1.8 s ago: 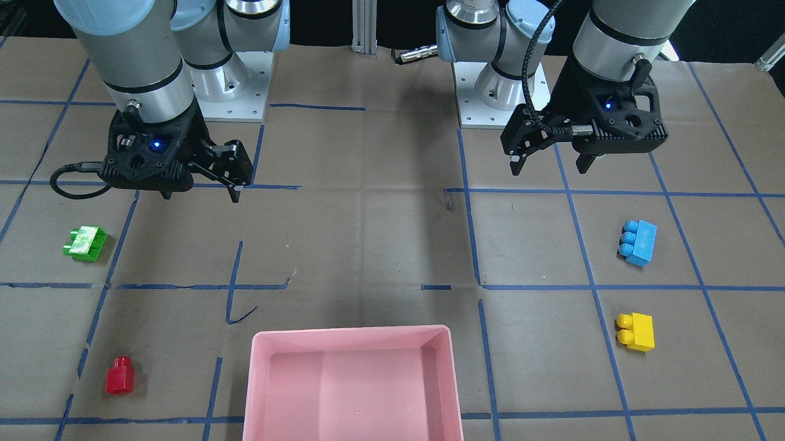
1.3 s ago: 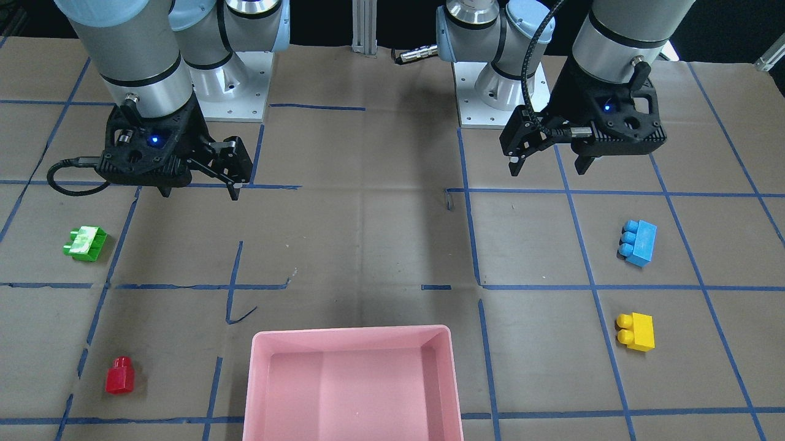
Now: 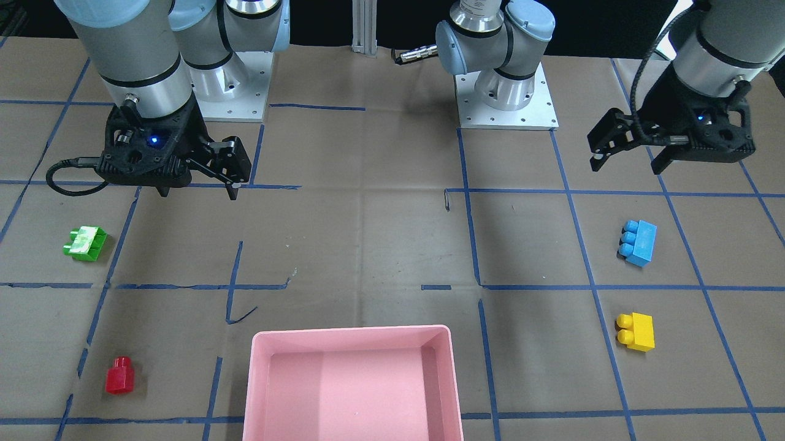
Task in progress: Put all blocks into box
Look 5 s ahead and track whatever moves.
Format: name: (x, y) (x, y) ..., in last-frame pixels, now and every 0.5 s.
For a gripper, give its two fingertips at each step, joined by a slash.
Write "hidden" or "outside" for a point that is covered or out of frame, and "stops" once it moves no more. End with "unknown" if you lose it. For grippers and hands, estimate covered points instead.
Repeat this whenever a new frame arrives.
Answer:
blue block: (638, 241) (638, 241) (638, 241) (638, 241) (638, 241) (638, 242) (638, 243) (638, 244) (638, 245) (665, 247) (678, 257)
robot's left gripper: (668, 168)/(613, 162) (715, 167)/(663, 146) (717, 193)/(668, 170) (696, 230)/(649, 211) (676, 252)/(634, 235) (660, 255)/(622, 238) (652, 255)/(614, 238) (651, 253)/(617, 236) (645, 251)/(621, 239) (656, 252)/(632, 241) (714, 255)/(684, 243)
robot's right gripper: (234, 194)/(172, 191) (226, 198)/(164, 195) (148, 211)/(83, 214) (86, 217)/(23, 223) (84, 232)/(29, 236) (85, 239)/(38, 239) (95, 246)/(51, 245) (101, 248)/(58, 246) (105, 245)/(65, 244) (101, 245)/(73, 244) (75, 242)/(44, 241)

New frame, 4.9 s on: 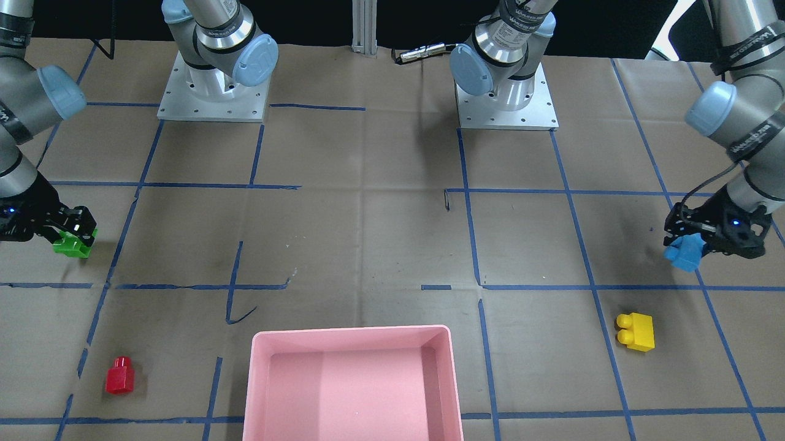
green block: (72, 243) (84, 251) (95, 260) (116, 268) (156, 273) (196, 278) (237, 299) (278, 329) (312, 360) (326, 395) (335, 422)
blue block: (686, 249) (655, 281) (625, 313) (581, 341) (507, 363) (432, 385) (407, 397) (411, 403) stops
robot's left gripper: (695, 255)/(667, 243) (753, 262)/(718, 249) (694, 291)/(656, 285) (567, 338)/(527, 342) (464, 368)/(427, 376) (428, 384)/(393, 394) (441, 389)/(386, 406) (515, 371)/(456, 389) (622, 354)/(561, 361) (692, 309)/(634, 303) (714, 277)/(662, 264)
robot's right gripper: (89, 243)/(60, 242) (41, 246)/(3, 246) (70, 259)/(28, 261) (156, 266)/(116, 270) (219, 262)/(180, 269) (231, 273)/(191, 280) (254, 285)/(213, 293) (297, 314)/(256, 323) (339, 362)/(297, 371) (348, 403)/(307, 412) (356, 401)/(297, 415)

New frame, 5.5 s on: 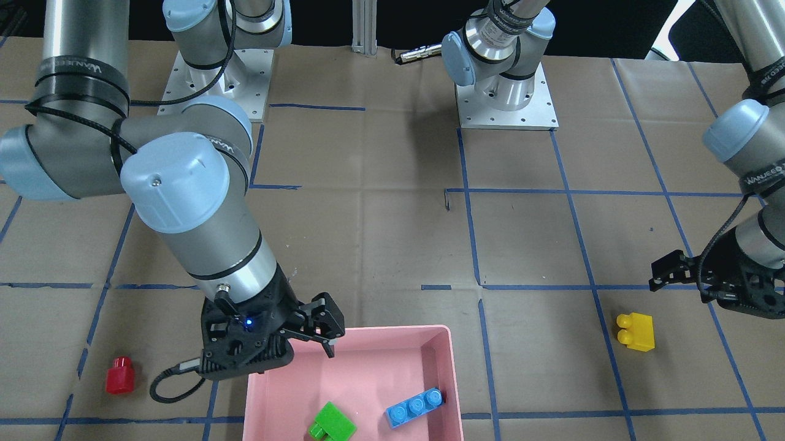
yellow block: (635, 331) (635, 331) (635, 331) (635, 333) (634, 336) (640, 340) (647, 345) (653, 350) (556, 376) (452, 402) (397, 420)
red block: (119, 376) (119, 376) (119, 376) (119, 376) (119, 376) (110, 377) (101, 378) (92, 380) (113, 341) (136, 301) (173, 279)
robot's left gripper: (699, 297)/(651, 286) (681, 320)/(636, 311) (659, 330)/(618, 320) (651, 331)/(612, 320) (643, 332)/(617, 325) (671, 340)/(642, 332) (723, 334)/(688, 324) (668, 342)/(629, 337) (517, 360)/(480, 365) (429, 389)/(395, 399) (426, 395)/(387, 409)
robot's right gripper: (332, 357)/(270, 370) (224, 314)/(161, 325) (134, 322)/(72, 328) (122, 364)/(63, 369) (136, 383)/(82, 391) (142, 379)/(96, 386) (132, 380)/(108, 383) (113, 380)/(92, 384) (105, 357)/(82, 361) (124, 301)/(99, 305) (210, 278)/(186, 279)

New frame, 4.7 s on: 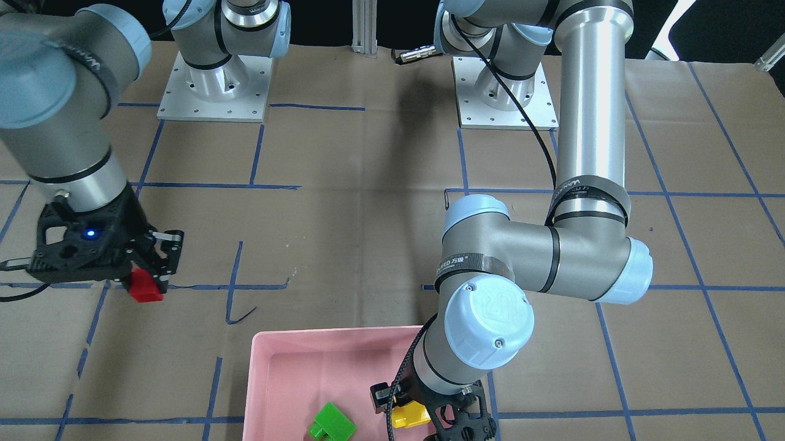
yellow block: (411, 413) (387, 424) (363, 436) (355, 440) stops
red block: (145, 284) (192, 275) (240, 265) (279, 283) (314, 316) (350, 348) (349, 367) (347, 385) (346, 398) stops
robot's left gripper: (421, 394)/(388, 405) (440, 390)/(386, 408) (499, 364)/(441, 377) (565, 297)/(505, 298) (582, 236)/(520, 231) (580, 209)/(518, 203) (576, 202)/(514, 196) stops
robot's right gripper: (158, 289)/(133, 292) (237, 274)/(213, 274) (271, 267)/(248, 266) (308, 290)/(286, 289) (349, 339)/(328, 339) (359, 350)/(326, 350) (360, 330)/(303, 334) (358, 328)/(299, 332) (364, 342)/(300, 347) (335, 280)/(269, 283) (279, 170)/(210, 168)

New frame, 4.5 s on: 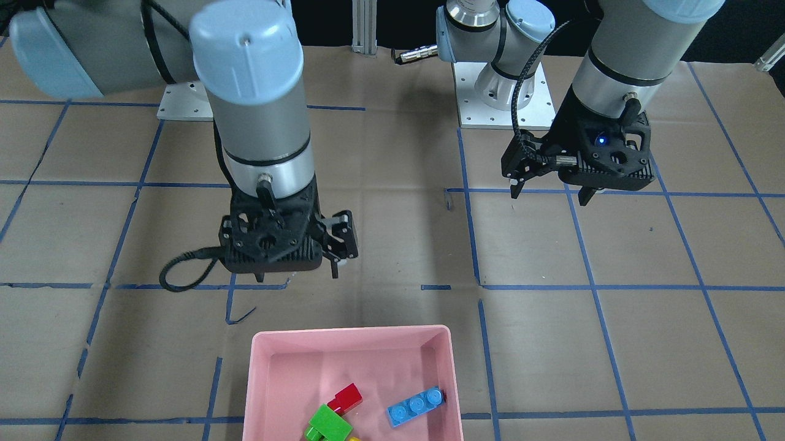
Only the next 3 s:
robot's right gripper: (331, 273)/(265, 275) (276, 164)/(208, 162) (245, 125)/(185, 120) stops

